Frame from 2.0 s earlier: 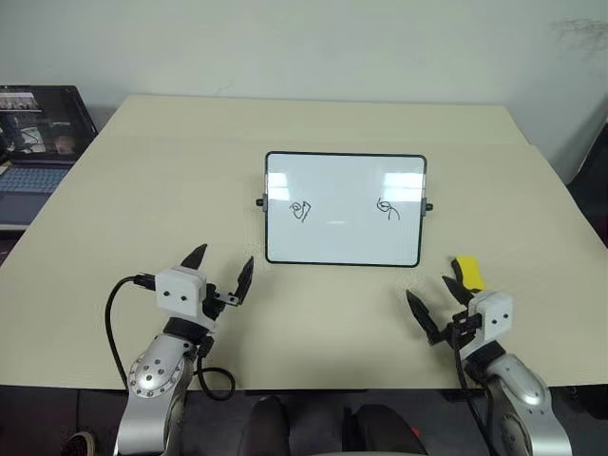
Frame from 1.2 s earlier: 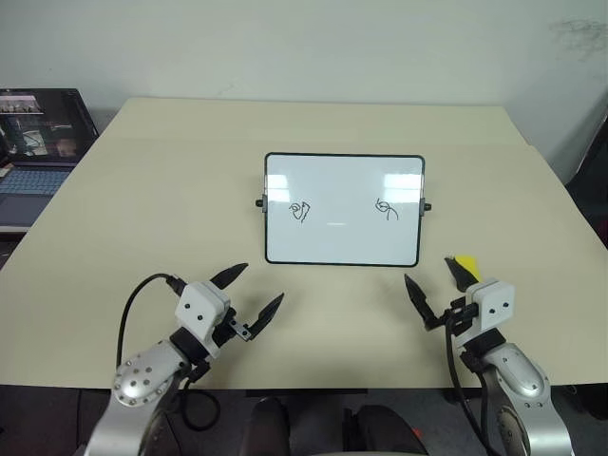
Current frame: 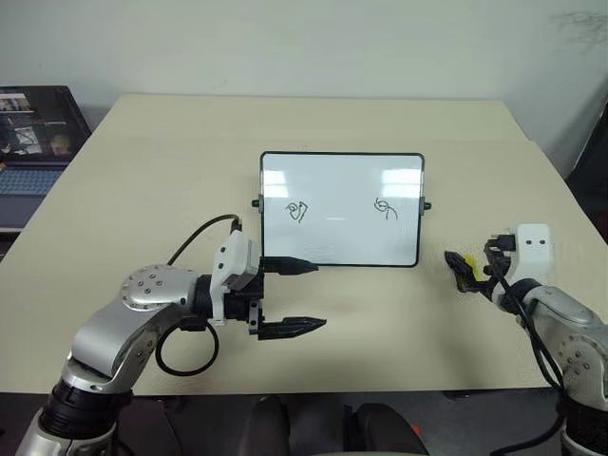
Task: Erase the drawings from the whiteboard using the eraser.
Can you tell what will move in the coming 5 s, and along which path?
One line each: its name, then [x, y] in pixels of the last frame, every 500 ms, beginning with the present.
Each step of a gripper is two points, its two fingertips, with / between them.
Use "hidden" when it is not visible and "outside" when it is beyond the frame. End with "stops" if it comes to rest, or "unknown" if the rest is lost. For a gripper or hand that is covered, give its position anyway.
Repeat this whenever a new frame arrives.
yellow and black eraser: [468, 273] [468, 273] [468, 273] [470, 270] [470, 269] [470, 269] [470, 268] [469, 268] [457, 264] [438, 257] [418, 250]
left gripper: [319, 268]/[327, 321] [320, 267]/[327, 322] [318, 267]/[325, 322] [316, 270]/[323, 324] [314, 271]/[322, 324] [314, 270]/[322, 323] [314, 269]/[322, 322] [314, 269]/[322, 322] [294, 258]/[308, 307] [262, 240]/[286, 282] [230, 223]/[263, 256]
right gripper: [445, 251]/[485, 244] [452, 260]/[485, 255] [453, 260]/[485, 256] [453, 260]/[482, 256] [451, 266]/[479, 258] [452, 261]/[479, 256] [451, 262]/[478, 256] [449, 262]/[477, 256] [436, 257]/[463, 250] [415, 251]/[441, 242] [393, 244]/[418, 235]

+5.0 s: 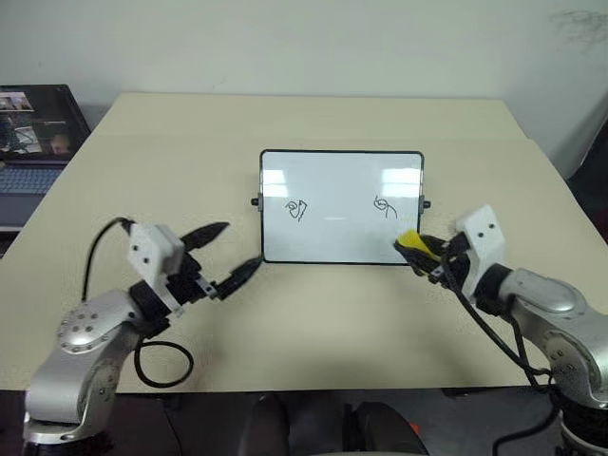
yellow and black eraser: [418, 250] [344, 191] [307, 185] [300, 203] [299, 192] [298, 181] [289, 198] [289, 206] [288, 221] [333, 212] [401, 254]
left gripper: [230, 223]/[263, 256] [207, 219]/[243, 248] [220, 225]/[253, 257] [228, 226]/[259, 258] [227, 226]/[258, 257] [227, 225]/[257, 256] [233, 227]/[263, 258] [237, 226]/[267, 258] [240, 226]/[270, 257] [245, 222]/[275, 254] [269, 207]/[296, 242]
right gripper: [393, 244]/[418, 235] [324, 188]/[346, 175] [289, 185]/[309, 171] [287, 205]/[305, 190] [285, 194]/[304, 179] [284, 183]/[303, 169] [275, 201]/[295, 185] [275, 209]/[295, 192] [274, 223]/[294, 208] [313, 210]/[336, 199] [380, 247]/[405, 240]

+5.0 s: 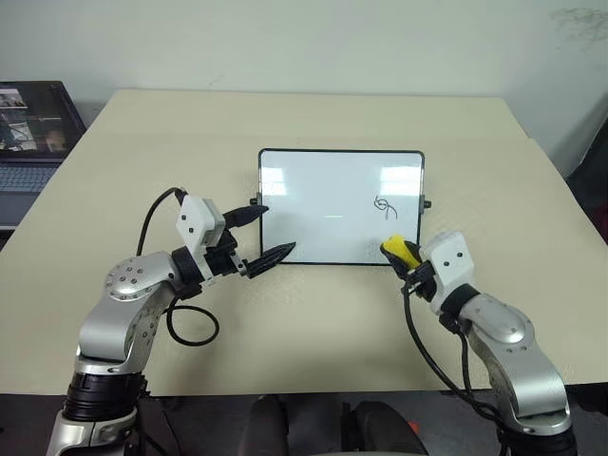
yellow and black eraser: [401, 254] [400, 207] [389, 205] [385, 203] [396, 182] [390, 192] [370, 234] [379, 196] [327, 238] [355, 219] [457, 255]
left gripper: [269, 207]/[296, 242] [277, 213]/[302, 250] [279, 214]/[303, 251] [280, 215]/[304, 252] [280, 215]/[304, 253] [280, 216]/[304, 254] [281, 217]/[306, 254] [280, 218]/[305, 255] [280, 219]/[305, 256] [290, 228]/[311, 269] [324, 247]/[334, 297]
right gripper: [380, 247]/[405, 240] [382, 203]/[406, 195] [373, 201]/[395, 193] [370, 200]/[391, 191] [380, 179]/[403, 169] [374, 189]/[396, 180] [354, 233]/[374, 221] [365, 195]/[385, 183] [313, 238]/[331, 225] [336, 215]/[360, 205] [438, 248]/[465, 246]

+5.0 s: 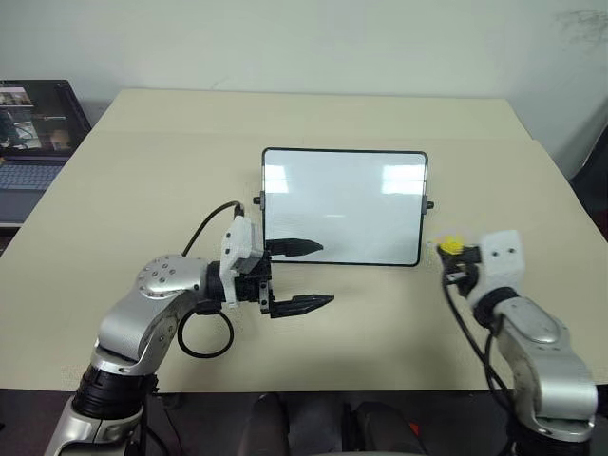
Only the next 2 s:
yellow and black eraser: [457, 255] [469, 264] [469, 271] hidden [469, 271]
left gripper: [324, 247]/[334, 297] [334, 259]/[339, 314] [304, 246]/[318, 291] [228, 230]/[265, 252] [186, 241]/[233, 250]
right gripper: [438, 248]/[465, 246] [454, 255]/[478, 249] [444, 250]/[481, 242] [424, 250]/[468, 241] [413, 269]/[454, 258]

